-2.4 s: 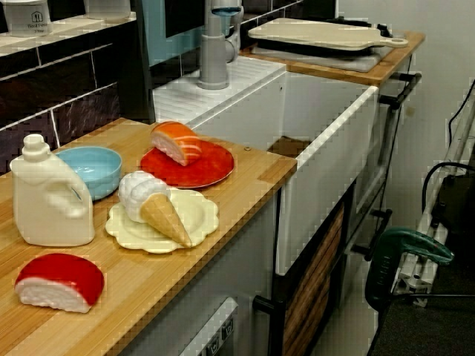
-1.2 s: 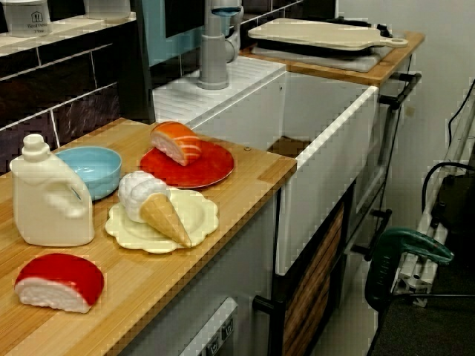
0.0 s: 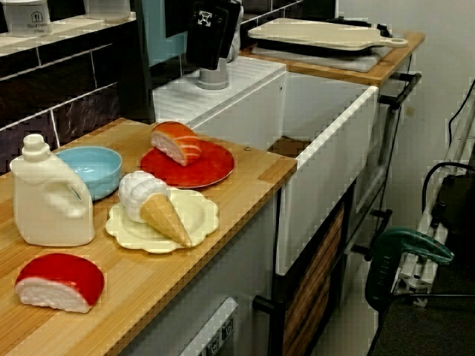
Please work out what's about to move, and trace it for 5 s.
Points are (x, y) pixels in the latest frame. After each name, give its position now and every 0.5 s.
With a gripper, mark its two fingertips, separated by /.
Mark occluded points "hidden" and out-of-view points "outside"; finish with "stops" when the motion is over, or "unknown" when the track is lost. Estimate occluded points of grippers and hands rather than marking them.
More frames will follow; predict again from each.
orange salmon sushi toy: (177, 142) (175, 142) (173, 142) (173, 142) (172, 142) (172, 142) (172, 142) (171, 143) (174, 148) (181, 153) (183, 154)
black robot gripper: (202, 67)/(218, 56) (182, 105)/(199, 94) (163, 143)/(180, 131) (160, 129)/(182, 118) (157, 116)/(185, 104) (156, 125)/(185, 114) (156, 135)/(185, 125) (158, 142)/(184, 132) (166, 145)/(183, 138) (175, 145)/(186, 141) (176, 139)/(192, 134)

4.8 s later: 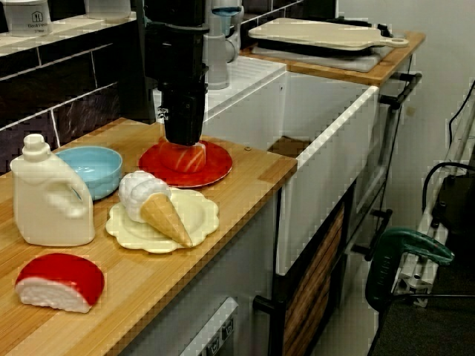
orange salmon sushi toy: (183, 154) (183, 154) (183, 154) (183, 154) (183, 154) (183, 155) (184, 156) (176, 155) (135, 141) (94, 126) (86, 139)
black robot gripper: (178, 143)/(189, 140) (174, 134)/(195, 124) (171, 132)/(199, 119) (170, 141)/(199, 128) (170, 151)/(200, 137) (172, 157)/(201, 144) (177, 161)/(203, 149) (172, 161)/(196, 151) (132, 146)/(158, 137) (92, 131)/(119, 123) (86, 141)/(115, 130)

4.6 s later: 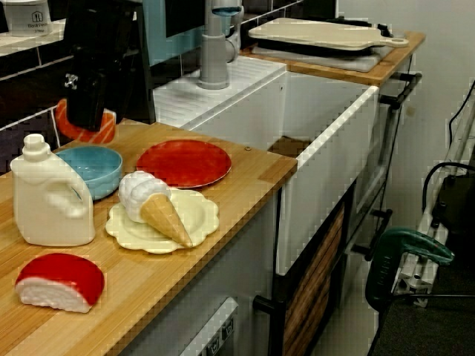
orange salmon sushi toy: (85, 123) (86, 143) (86, 163) (86, 171) stops
black robot gripper: (84, 128)/(111, 120) (87, 144)/(116, 132) (90, 159)/(121, 144) (97, 160)/(129, 145) (106, 152)/(140, 137) (100, 154)/(145, 142) (94, 156)/(150, 146) (99, 166)/(160, 156) (110, 180)/(170, 169) (118, 193)/(177, 180) (127, 205)/(185, 191)

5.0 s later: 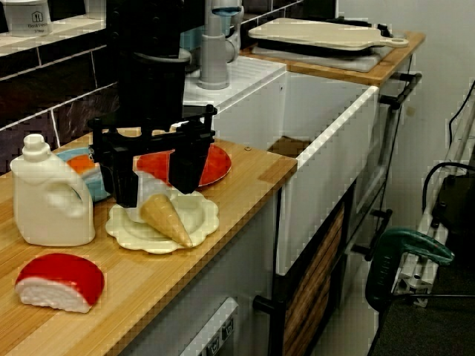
black robot gripper: (127, 205)/(185, 191) (139, 218)/(192, 201) (148, 224)/(198, 207) (152, 227)/(200, 209) (141, 227)/(189, 208) (129, 231)/(179, 211) (127, 234)/(176, 214) (127, 235)/(176, 216) (128, 237)/(176, 219) (128, 241)/(176, 223) (129, 246)/(177, 228)

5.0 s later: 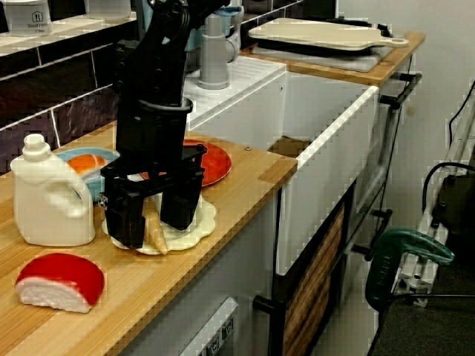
toy ice cream cone: (145, 209) (142, 207) (139, 204) (142, 171) (147, 118) (159, 72) (192, 52) (226, 68) (262, 108) (290, 139) (291, 139)
pale yellow scalloped plate: (159, 221) (155, 221) (151, 220) stops
black robot gripper: (129, 246)/(177, 228) (140, 241)/(179, 225) (151, 235)/(181, 223) (158, 200)/(184, 189) (161, 144)/(186, 136) (170, 95)/(195, 89) (200, 73)/(225, 68) (213, 64)/(242, 60) (215, 65)/(249, 60) (211, 68)/(249, 62) (187, 82)/(220, 74)

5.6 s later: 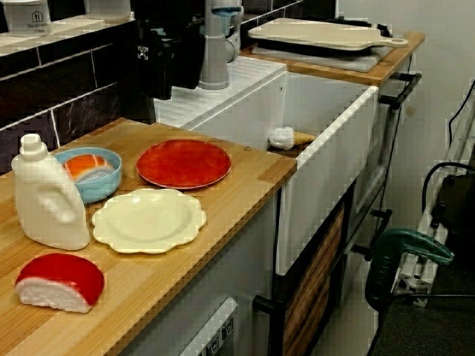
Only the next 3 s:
black robot gripper: (158, 98)/(186, 88) (150, 118)/(164, 106) (143, 139)/(142, 125) (146, 162)/(134, 147) (148, 178)/(134, 161) (139, 178)/(136, 159) (129, 179)/(137, 156)

